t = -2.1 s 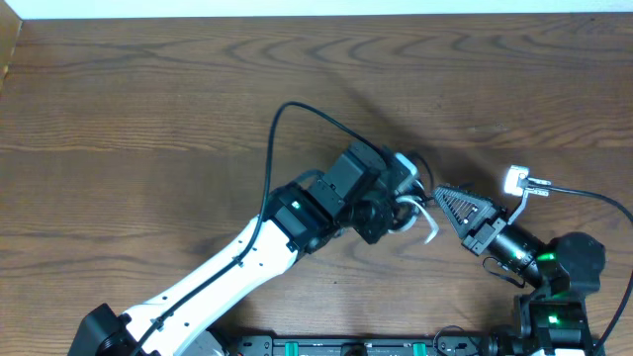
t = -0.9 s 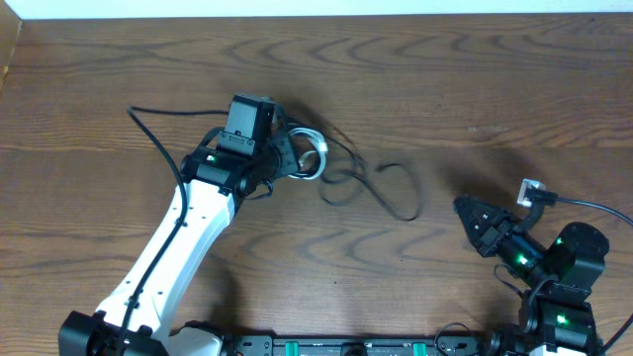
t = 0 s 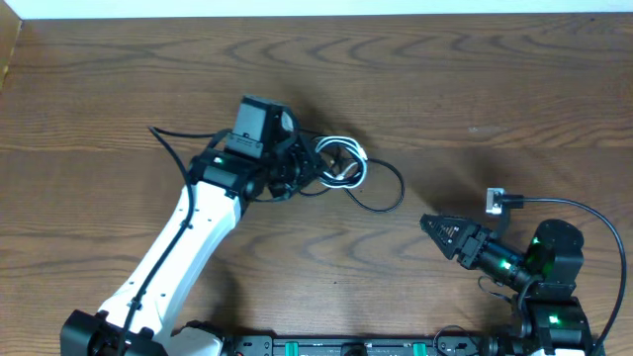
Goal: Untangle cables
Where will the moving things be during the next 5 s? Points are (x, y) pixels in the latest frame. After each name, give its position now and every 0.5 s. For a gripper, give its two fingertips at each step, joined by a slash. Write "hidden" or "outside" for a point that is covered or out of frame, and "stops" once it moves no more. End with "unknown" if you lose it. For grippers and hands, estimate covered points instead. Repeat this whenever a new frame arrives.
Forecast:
white cable: (342, 162) (372, 178) (402, 193) (419, 202) (418, 202) (417, 205) (418, 210) (419, 213) (410, 211) (401, 219) (394, 224)
black cable: (352, 176) (367, 189) (383, 202) (392, 208) (392, 205) (393, 206) (394, 207) (392, 206) (380, 204) (377, 203) (373, 201)
left gripper: (322, 165)/(319, 171) (355, 175)/(352, 182) (387, 186)/(385, 192) (398, 178)/(396, 193) (391, 158)/(389, 181) (386, 166)/(383, 186) (379, 183)/(375, 199) (381, 187)/(376, 204) (396, 197)/(386, 212) (400, 202)/(389, 217) (404, 206)/(391, 221)
right gripper: (420, 222)/(423, 218) (421, 221)/(424, 216) (422, 220)/(425, 215) (424, 219)/(427, 214) (426, 218)/(429, 213) (427, 221)/(430, 216) (427, 228)/(430, 223) (426, 233)/(429, 228) (417, 226)/(418, 221) (408, 230)/(409, 225) (401, 232)/(402, 227)

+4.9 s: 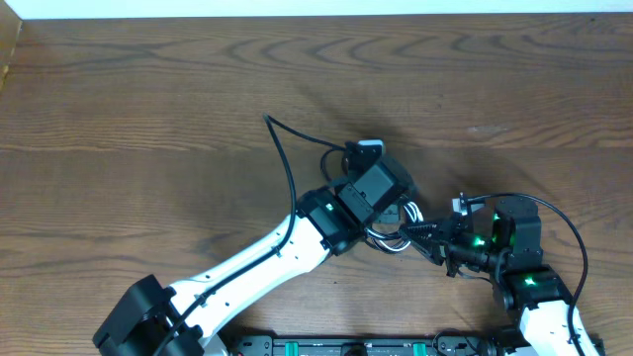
white cable: (395, 224) (391, 223) (388, 217) (388, 220) (389, 223) (389, 226) (385, 229) (361, 228) (342, 222) (353, 218) (356, 221)
black cable: (374, 202) (372, 200) (372, 194) (373, 196) (374, 197) (373, 197) (371, 199) (361, 201) (352, 199) (357, 195) (360, 198)
left gripper: (404, 206)/(391, 221) (405, 206)/(392, 222) (339, 190)/(338, 208) (353, 195)/(352, 214) (362, 202)/(360, 218) (363, 209)/(360, 220) (353, 207)/(350, 214) (338, 193)/(336, 197) (344, 184)/(342, 188) (355, 182)/(353, 186) (357, 186)/(355, 190)
right gripper: (401, 232)/(402, 227) (403, 230)/(404, 225) (401, 229)/(402, 224) (401, 233)/(402, 228) (402, 234)/(403, 229) (402, 233)/(403, 228) (404, 238)/(405, 233) (415, 252)/(417, 247) (416, 250)/(418, 245) (387, 241)/(388, 236) (361, 257)/(363, 253)

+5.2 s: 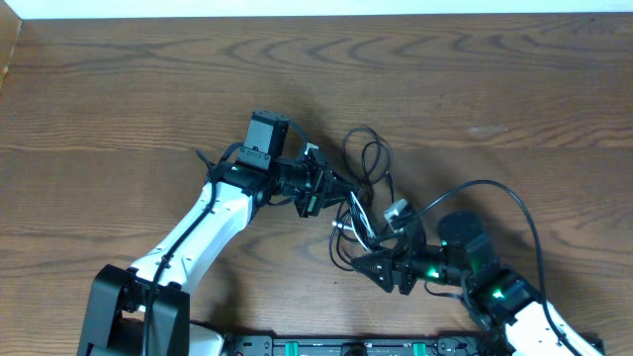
white cable: (357, 222) (348, 215) (334, 199) (338, 210) (338, 221) (331, 225) (331, 223) (332, 220) (335, 219) (333, 212) (331, 210)
black cable: (361, 199) (360, 191) (348, 183) (352, 188) (354, 193) (352, 194) (348, 196) (341, 199) (335, 199) stops
left gripper: (358, 187)/(356, 191) (350, 167)/(348, 171) (340, 157)/(339, 161) (347, 171)/(346, 175) (352, 180)/(351, 184) (353, 181)/(352, 185) (352, 183)/(351, 187) (353, 185)/(351, 189) (357, 184)/(355, 188) (353, 179)/(351, 183) (351, 178)/(349, 182)
right gripper: (351, 264)/(353, 259) (346, 276)/(348, 271) (338, 281)/(341, 265) (338, 261)/(341, 250) (332, 259)/(334, 253) (320, 273)/(322, 268) (323, 269)/(328, 254) (331, 256)/(337, 234) (346, 233)/(348, 222) (341, 234)/(344, 228) (330, 231)/(333, 226)

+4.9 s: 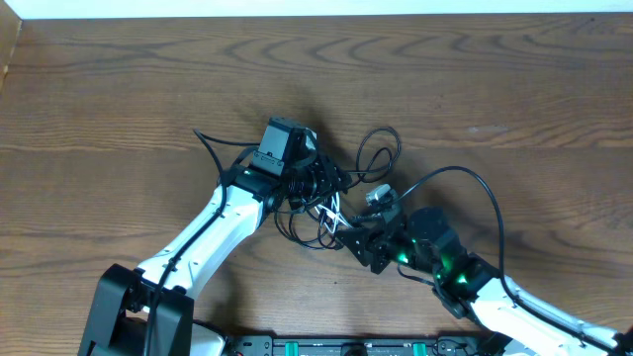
white cable: (332, 212) (328, 209) (322, 215) (322, 216) (334, 211) (345, 204) (340, 201) (343, 202) (347, 203) (366, 196) (385, 189)
black cable: (332, 199) (332, 199) (332, 202) (330, 205) (331, 205) (339, 198) (342, 192) (344, 191) (346, 191) (363, 195) (381, 200)
left gripper: (351, 178)/(349, 182) (348, 181)/(346, 185) (338, 189)/(335, 193) (321, 193)/(318, 197) (308, 194)/(304, 197) (316, 184)/(313, 188) (328, 177)/(327, 181) (336, 173)/(335, 178) (344, 169)/(343, 174) (357, 164)/(356, 169) (371, 160)/(370, 164)
right gripper: (334, 235)/(337, 230) (321, 228)/(323, 224) (312, 239)/(314, 234) (327, 233)/(329, 228) (370, 211)/(373, 205) (383, 213)/(386, 206) (358, 209)/(362, 203) (358, 208)/(362, 202) (357, 208)/(362, 201) (372, 174)/(376, 167) (387, 137)/(391, 131)

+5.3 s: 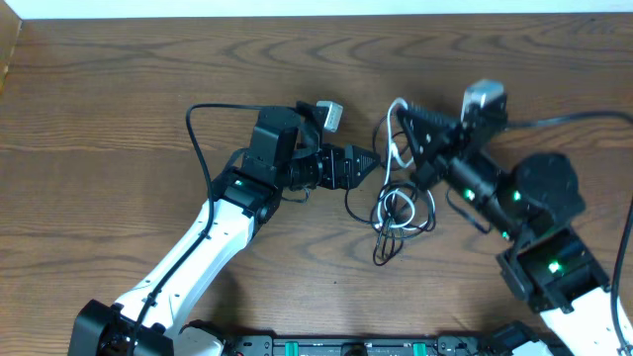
white cable: (399, 185) (394, 167) (382, 153) (372, 161) (363, 174) (341, 170) (315, 167) (274, 169) (242, 169) (246, 171) (254, 168)
black cable: (393, 203) (395, 191) (389, 193) (383, 189) (377, 183) (356, 186) (339, 188) (341, 186) (343, 188) (344, 190) (342, 194)
left gripper: (380, 156)/(380, 160) (383, 147)/(382, 154) (386, 139)/(384, 151) (365, 128)/(364, 138) (338, 117)/(340, 122) (329, 105)/(333, 109) (309, 93)/(314, 97) (243, 85)/(249, 88) (191, 86)/(197, 88) (193, 90)/(199, 93) (205, 88)/(211, 92)
right gripper: (398, 113)/(402, 107) (388, 81)/(392, 76) (377, 71)/(381, 65) (380, 87)/(384, 80) (386, 110)/(391, 101) (367, 150)/(374, 142) (353, 182)/(361, 173) (360, 178)/(366, 165) (378, 165)/(385, 143) (361, 161)/(367, 137) (335, 194)/(341, 179)

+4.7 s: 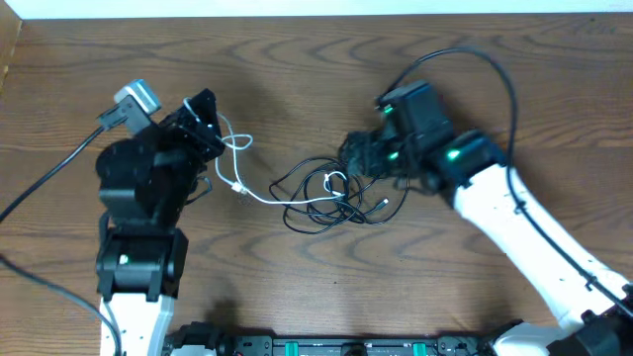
white cable: (255, 173) (253, 164) (225, 166) (201, 171) (227, 182) (236, 183) (256, 173) (257, 175) (257, 178) (256, 180) (255, 183)
black cable: (344, 190) (341, 197) (337, 196) (331, 196) (333, 196) (342, 194) (420, 183) (420, 185) (424, 185) (429, 185) (435, 184)
left gripper: (206, 90)/(212, 94) (205, 87)/(211, 91) (151, 91)/(157, 94) (107, 100)/(113, 102) (191, 109)/(196, 114) (228, 130)/(229, 135) (203, 109)/(206, 115) (195, 96)/(197, 101) (198, 93)/(200, 98) (208, 96)/(209, 101) (218, 99)/(219, 104)
right gripper: (343, 162)/(347, 140) (329, 216)/(336, 205) (363, 202)/(369, 187) (401, 180)/(405, 159) (343, 184)/(347, 175) (346, 198)/(353, 196) (431, 174)/(434, 166) (392, 186)/(390, 169) (356, 206)/(360, 192) (322, 232)/(341, 227) (288, 257)/(322, 263)

